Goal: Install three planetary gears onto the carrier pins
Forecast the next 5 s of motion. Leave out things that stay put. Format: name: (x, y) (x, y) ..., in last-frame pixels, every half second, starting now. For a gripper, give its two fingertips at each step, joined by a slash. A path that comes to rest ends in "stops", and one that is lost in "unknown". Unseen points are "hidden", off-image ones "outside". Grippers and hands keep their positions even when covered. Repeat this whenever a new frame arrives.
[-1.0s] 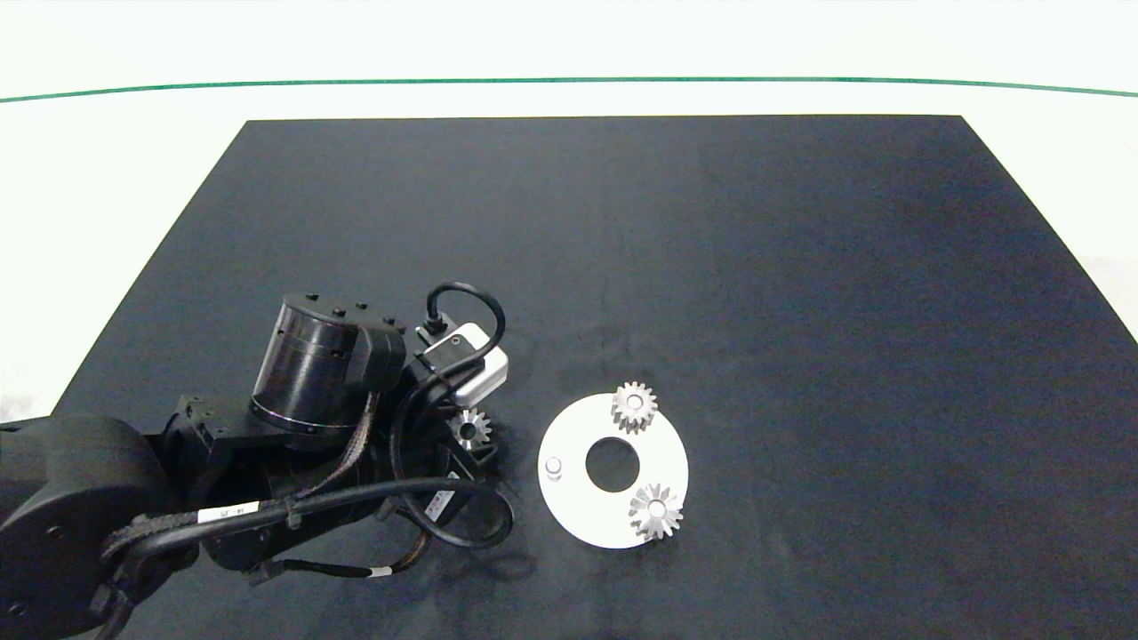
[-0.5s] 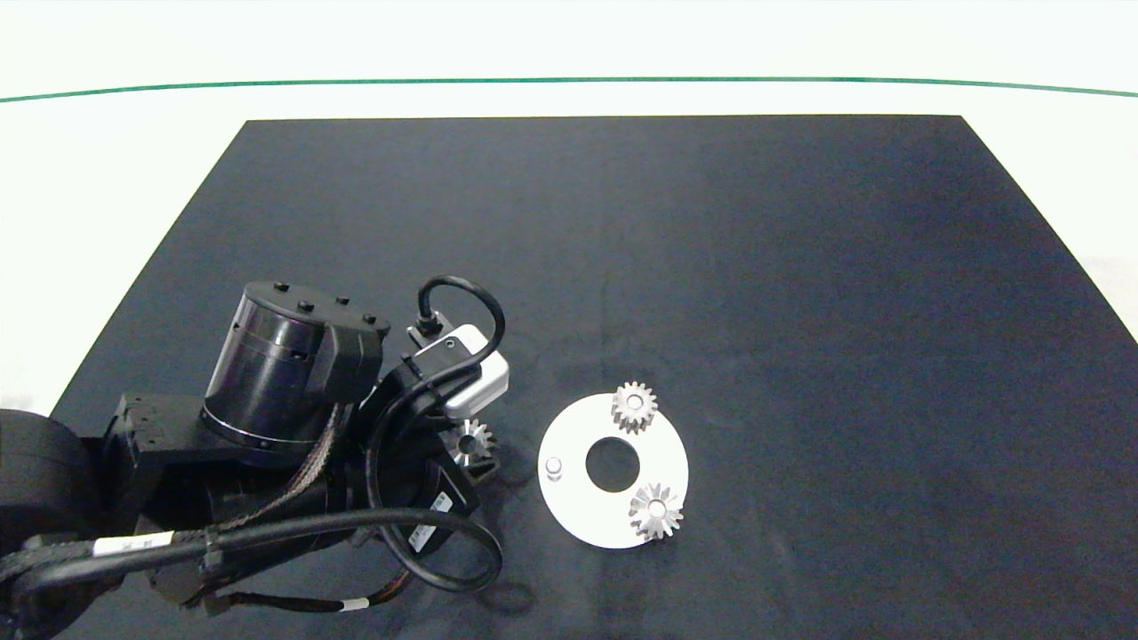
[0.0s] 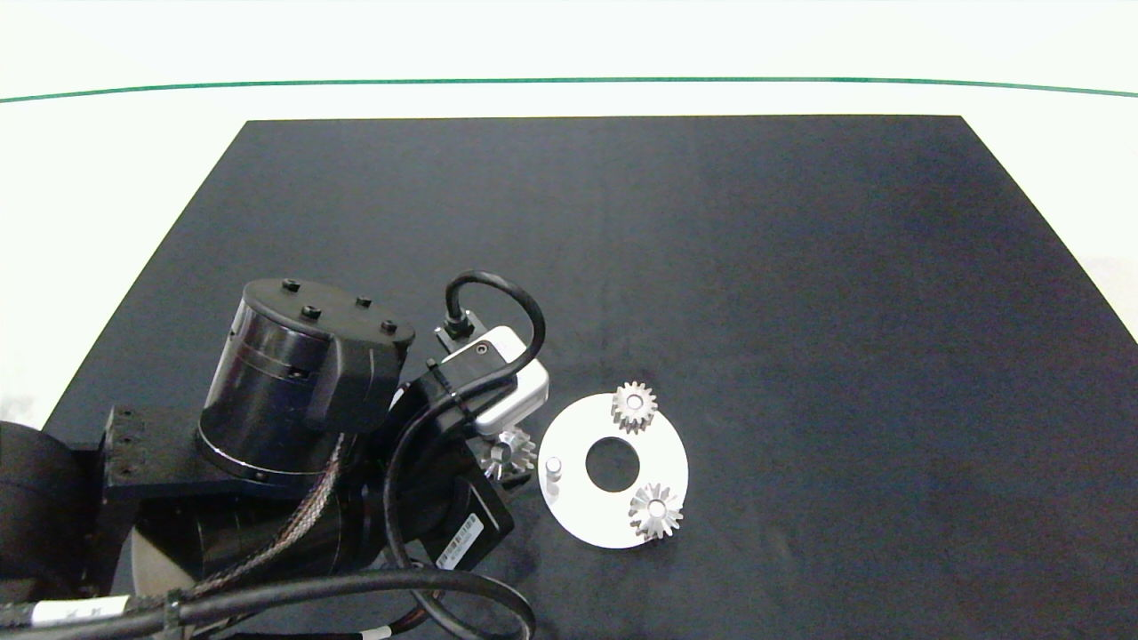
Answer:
small silver gear: (507, 455) (542, 472) (564, 484) (570, 483) (577, 482) (571, 474) (562, 466) (560, 464) (563, 467) (562, 465) (558, 459)
robot's left gripper: (509, 446)/(509, 446) (545, 462)/(545, 462) (565, 468)/(565, 468) (567, 465)/(567, 465) (574, 467)/(574, 467) (573, 468)/(573, 468) (558, 454)/(558, 454) (560, 455)/(560, 455) (559, 458)/(559, 458) (558, 456)/(558, 456) (554, 449)/(554, 449)

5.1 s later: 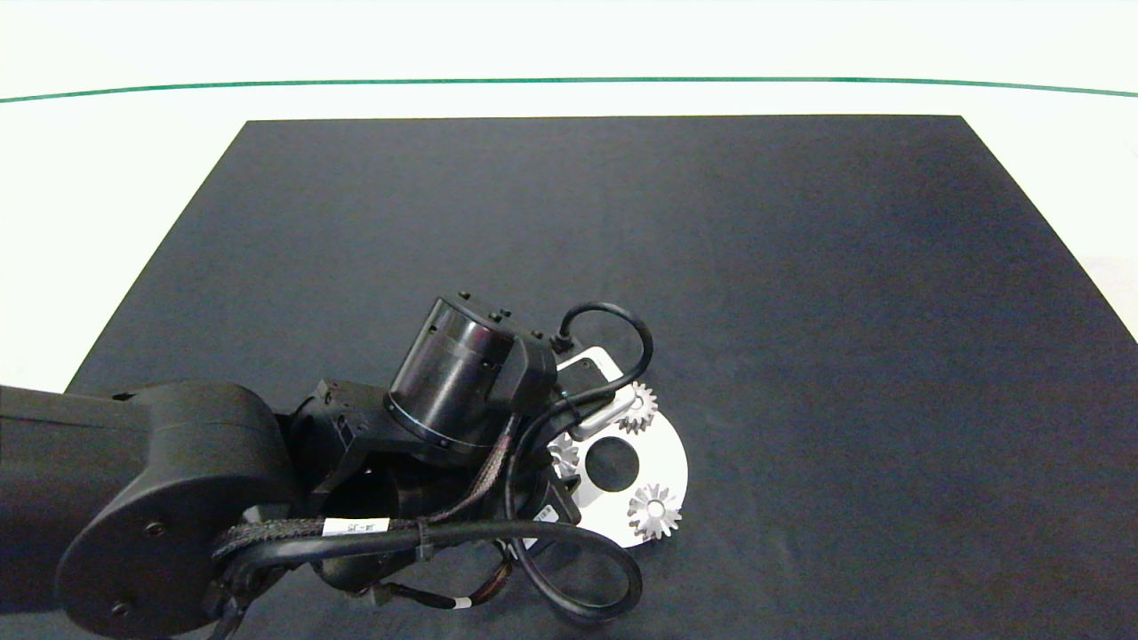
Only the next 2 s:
robot's left gripper: (553, 449)/(553, 449) (552, 452)/(552, 452) (523, 406)/(584, 504) (522, 407)/(583, 504) (379, 386)/(456, 470)

